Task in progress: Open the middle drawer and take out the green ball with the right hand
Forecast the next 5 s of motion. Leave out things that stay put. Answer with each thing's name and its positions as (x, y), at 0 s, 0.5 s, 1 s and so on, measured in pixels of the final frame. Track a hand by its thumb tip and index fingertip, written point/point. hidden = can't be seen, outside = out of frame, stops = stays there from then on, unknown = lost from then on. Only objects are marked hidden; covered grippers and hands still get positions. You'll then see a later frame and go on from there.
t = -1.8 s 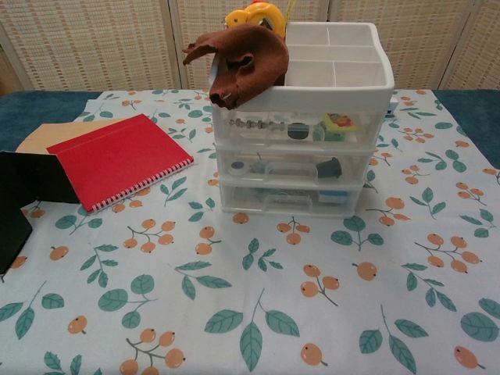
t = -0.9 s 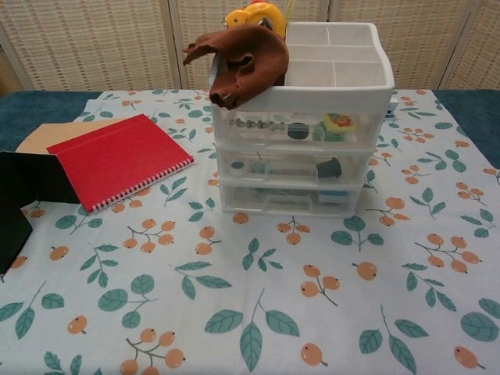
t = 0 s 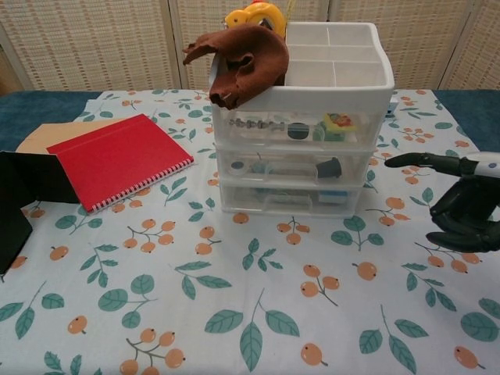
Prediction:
green ball: (329, 133) (329, 133) (329, 133) (327, 133) (326, 134) (329, 143) (333, 157) (333, 157) (329, 153) (331, 156) (342, 188)
clear plastic drawer: (291, 154) (291, 154) (291, 154) (290, 153) (288, 154) (289, 161) (290, 170) (290, 170) (290, 170) (290, 176) (291, 196)
black and silver robot hand: (427, 236)/(386, 163) (344, 247)/(313, 187) (308, 232)/(289, 180) (289, 228)/(274, 178) (278, 226)/(263, 180) (283, 232)/(260, 192) (289, 257)/(257, 213) (306, 254)/(269, 197) (336, 225)/(300, 162) (350, 228)/(312, 180) (361, 254)/(316, 213)

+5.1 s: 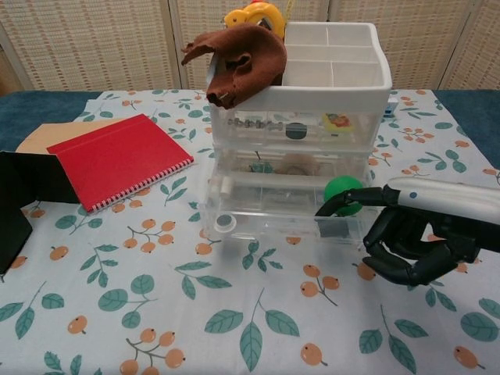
green ball: (344, 195) (346, 198) (346, 198) (346, 198) (346, 198) (346, 197) (345, 195) (347, 193) (341, 191) (341, 159) (461, 144)
black and silver robot hand: (363, 259)/(316, 218) (391, 240)/(335, 161) (389, 190)/(344, 140) (376, 192)/(340, 147) (365, 203)/(335, 162) (356, 205)/(331, 166) (350, 208)/(329, 172) (351, 210)/(332, 177) (346, 208)/(327, 175) (345, 178)/(326, 140) (466, 162)/(448, 121)

